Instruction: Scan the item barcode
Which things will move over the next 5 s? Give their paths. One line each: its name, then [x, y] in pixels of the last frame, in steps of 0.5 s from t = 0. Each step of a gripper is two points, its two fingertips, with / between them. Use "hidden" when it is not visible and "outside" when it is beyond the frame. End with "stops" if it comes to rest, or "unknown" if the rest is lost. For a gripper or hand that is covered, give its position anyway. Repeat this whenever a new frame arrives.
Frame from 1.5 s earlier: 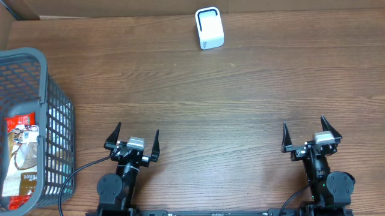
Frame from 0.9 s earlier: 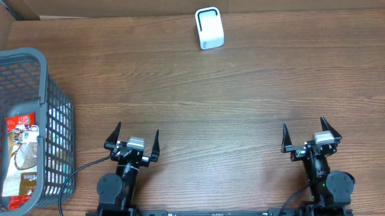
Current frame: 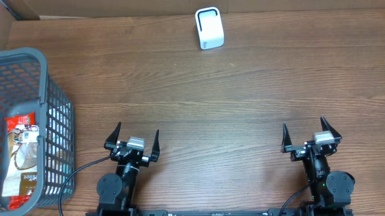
robot's left gripper: [121, 124]/[154, 131] [121, 124]/[154, 131] [121, 124]/[154, 131] [119, 125]/[151, 130] [131, 124]/[162, 135] [131, 119]/[164, 133] [127, 107]/[162, 122] [135, 118]/[168, 131] [86, 88]/[126, 76] outside outside/[1, 102]
robot's right gripper: [285, 124]/[320, 118] [285, 124]/[320, 118] [285, 124]/[320, 118] [285, 123]/[320, 118] [278, 124]/[312, 114] [276, 128]/[311, 113] [269, 123]/[299, 102] [268, 103]/[295, 91] [265, 104]/[290, 94] [264, 108]/[289, 102] [266, 110]/[292, 107]

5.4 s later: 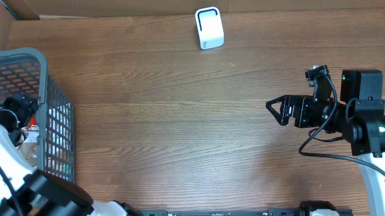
white tube with gold cap: [57, 136] [56, 135] [47, 130] [16, 108] [28, 73] [145, 53] [198, 93] [196, 101] [196, 106] stops
robot's left gripper: [20, 129]/[34, 103] [46, 139]/[57, 119] [60, 140]/[61, 138] [29, 119]/[29, 119] outside [151, 59]/[152, 59] [199, 99]/[199, 99] [194, 109]/[206, 108] [181, 64]/[208, 62] [95, 37]/[130, 21] [10, 114]/[33, 78]

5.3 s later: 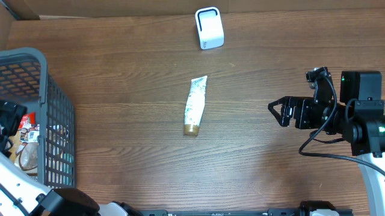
cream and brown snack pouch: [27, 160] [27, 160] [27, 160] [27, 158] [27, 151] [27, 129] [36, 107] [40, 107] [45, 108] stops
robot's left gripper: [11, 148]/[24, 112] [22, 172]/[28, 138] [34, 194]/[38, 163] [40, 187]/[45, 160] [41, 164]/[42, 163] outside outside outside/[7, 97] [19, 156]/[15, 124] [50, 157]/[43, 129] [49, 130]/[49, 130]

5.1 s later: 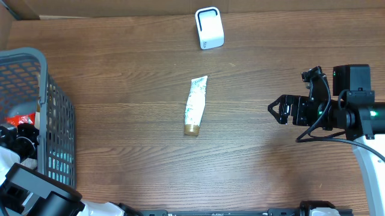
cream and brown snack pouch: [43, 108] [43, 108] [43, 108] [43, 108] [43, 108] [43, 108] [43, 108] [43, 108] [42, 107] [40, 105] [34, 104]
robot's left gripper: [49, 129]/[49, 129] [27, 115]/[29, 110] [32, 111]/[45, 97] outside outside/[11, 81] [4, 105]/[30, 90] [16, 105]/[38, 92] [17, 98]/[39, 86] [21, 101]/[42, 88] [26, 108]/[46, 95] [40, 118]/[56, 105]

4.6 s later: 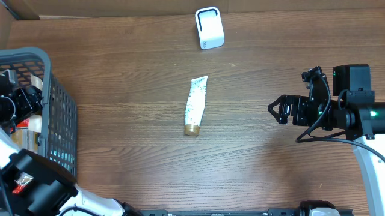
cream and brown snack pouch: [40, 105] [33, 104] [27, 103] [6, 79] [73, 42] [173, 63] [225, 90] [252, 109] [256, 113] stops
robot's left gripper: [31, 111]/[49, 98] [43, 121]/[58, 109] [46, 121]/[47, 120] outside [70, 55]/[71, 55] [175, 72]/[176, 72] [231, 98]/[231, 98] [235, 118]/[255, 114] [194, 87]/[213, 79] [81, 78]/[122, 66] outside/[6, 100]

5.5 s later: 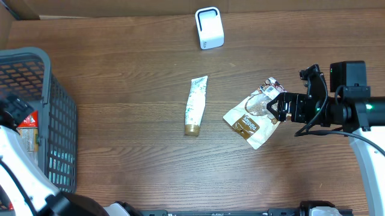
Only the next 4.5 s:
pasta packet with red ends: [23, 160] [23, 160] [23, 160] [19, 158] [26, 146] [29, 110] [36, 124] [37, 129] stops
robot's left gripper: outside/[12, 105] [5, 146]/[34, 128] [16, 150]/[43, 135] [25, 145]/[25, 145] [32, 139]/[33, 138] [7, 97]/[7, 97] outside [11, 129]/[34, 105] [26, 147]/[46, 124] [43, 141]/[46, 137]

